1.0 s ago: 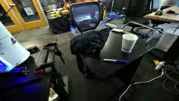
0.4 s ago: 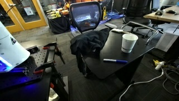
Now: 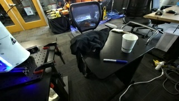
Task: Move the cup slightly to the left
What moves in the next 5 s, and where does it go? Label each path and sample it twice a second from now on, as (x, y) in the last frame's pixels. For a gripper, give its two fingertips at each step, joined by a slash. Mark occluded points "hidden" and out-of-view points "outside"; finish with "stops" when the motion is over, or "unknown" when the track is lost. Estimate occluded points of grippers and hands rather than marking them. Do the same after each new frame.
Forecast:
gripper: outside outside outside (123, 5)/(113, 4) (123, 13)/(113, 12) (124, 14)/(114, 12) (130, 23)/(120, 19) (131, 31)/(121, 27) (130, 36)/(122, 30) (129, 38)/(123, 34) (127, 37)/(126, 36)

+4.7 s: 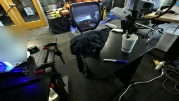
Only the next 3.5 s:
white paper cup: (129, 43) (130, 41) (127, 38) (122, 35) stops
gripper: (128, 38)/(124, 35) (128, 36)/(127, 36) (124, 33)/(123, 32) (119, 29)/(119, 29) (118, 30)/(118, 30) (121, 29)/(116, 28) (125, 21)/(115, 21) (124, 16)/(114, 15)

